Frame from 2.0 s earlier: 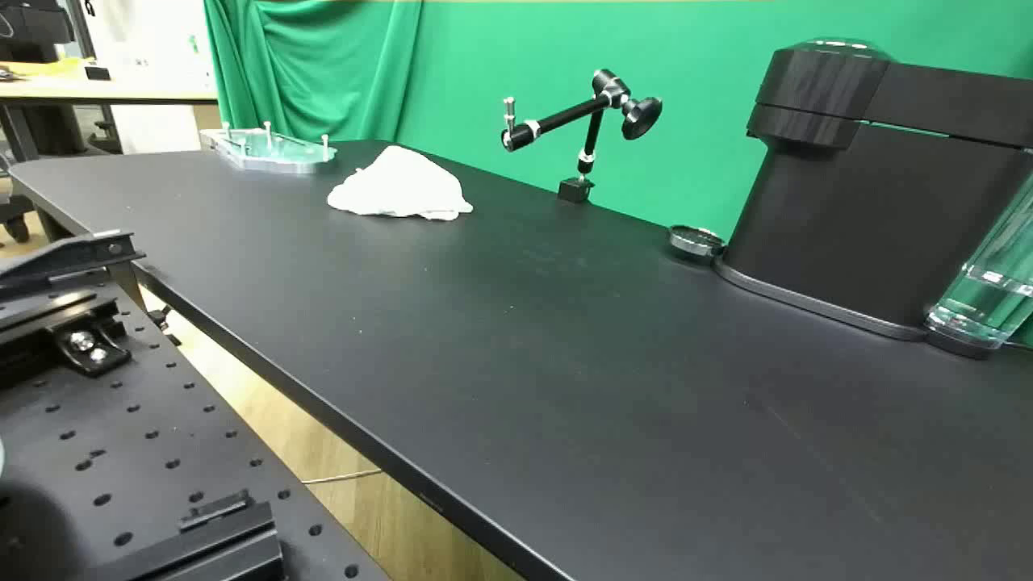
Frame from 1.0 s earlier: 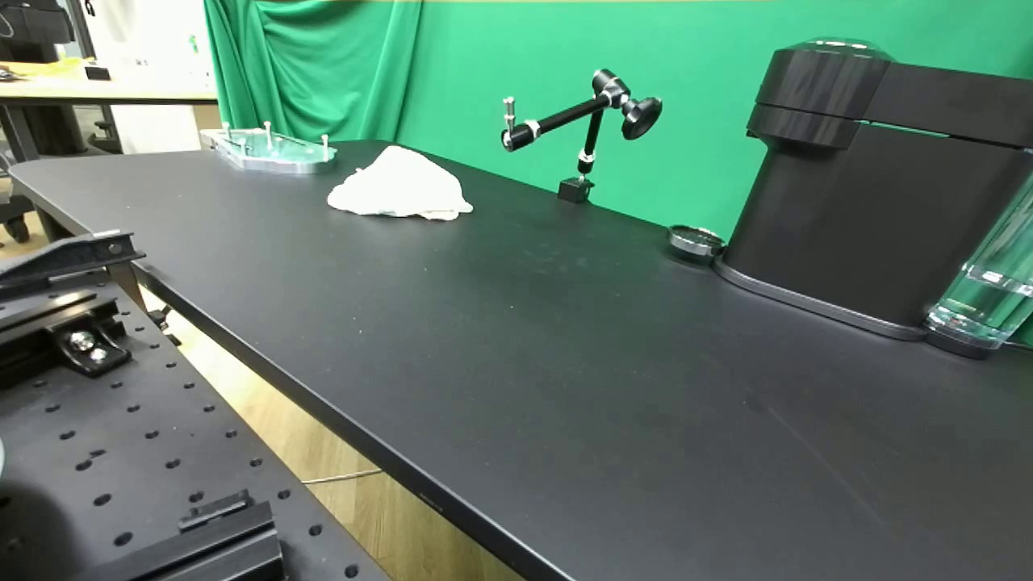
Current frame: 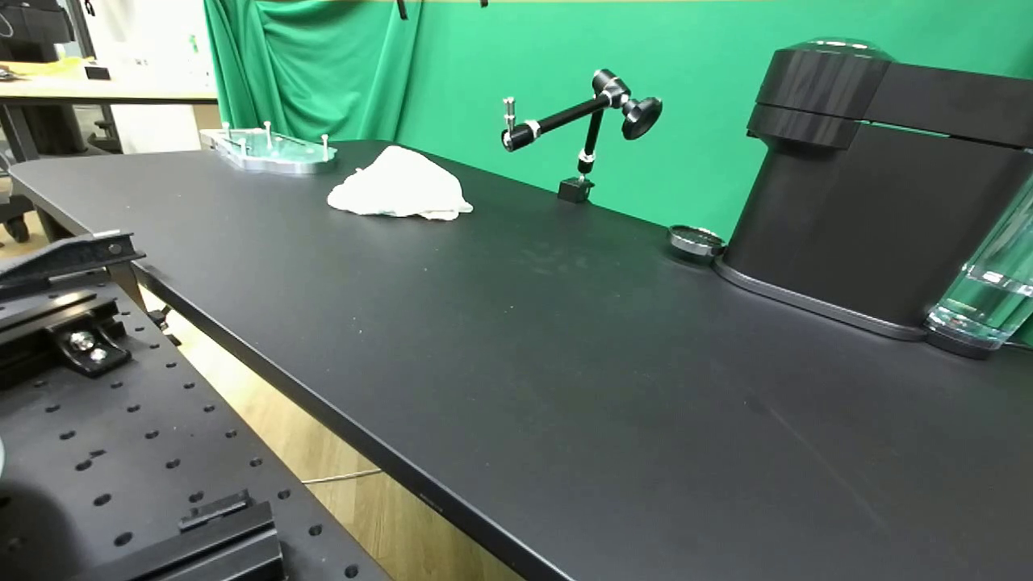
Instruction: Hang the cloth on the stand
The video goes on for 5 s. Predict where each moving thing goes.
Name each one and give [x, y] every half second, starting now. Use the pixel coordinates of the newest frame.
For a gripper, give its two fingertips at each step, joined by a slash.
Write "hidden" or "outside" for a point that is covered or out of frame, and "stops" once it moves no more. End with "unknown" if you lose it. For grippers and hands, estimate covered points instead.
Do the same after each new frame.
white cloth: [399, 187] [399, 187] [399, 187] [399, 187] [399, 187] [399, 187] [399, 187] [399, 186] [399, 183] [429, 152] [465, 88]
gripper: [482, 8]/[410, 19] [480, 16]/[411, 26] [465, 64]/[407, 72] [456, 107]/[410, 113] [427, 127]/[386, 130] [408, 138]/[366, 136] [427, 156]/[384, 154] [426, 173]/[404, 173] [417, 165]/[416, 165] [440, 104]/[439, 105] [490, 22]/[489, 23]

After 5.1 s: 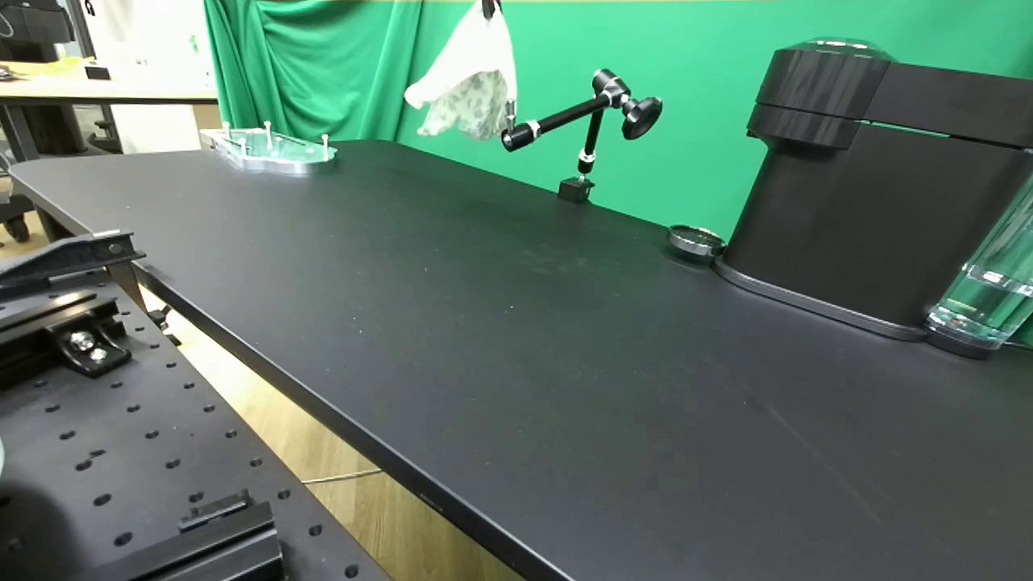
white cloth: [470, 79] [486, 70] [495, 66] [507, 61] [550, 42] [528, 48] [520, 76] [513, 96] [505, 114] [498, 141] [497, 160]
gripper: [495, 17]/[494, 17] outside [537, 6]/[536, 6] [555, 9]/[554, 9] outside outside [537, 15]/[536, 15] [524, 39]/[522, 40] [509, 61]/[508, 61] [522, 63]/[496, 65] [526, 47]/[468, 53]

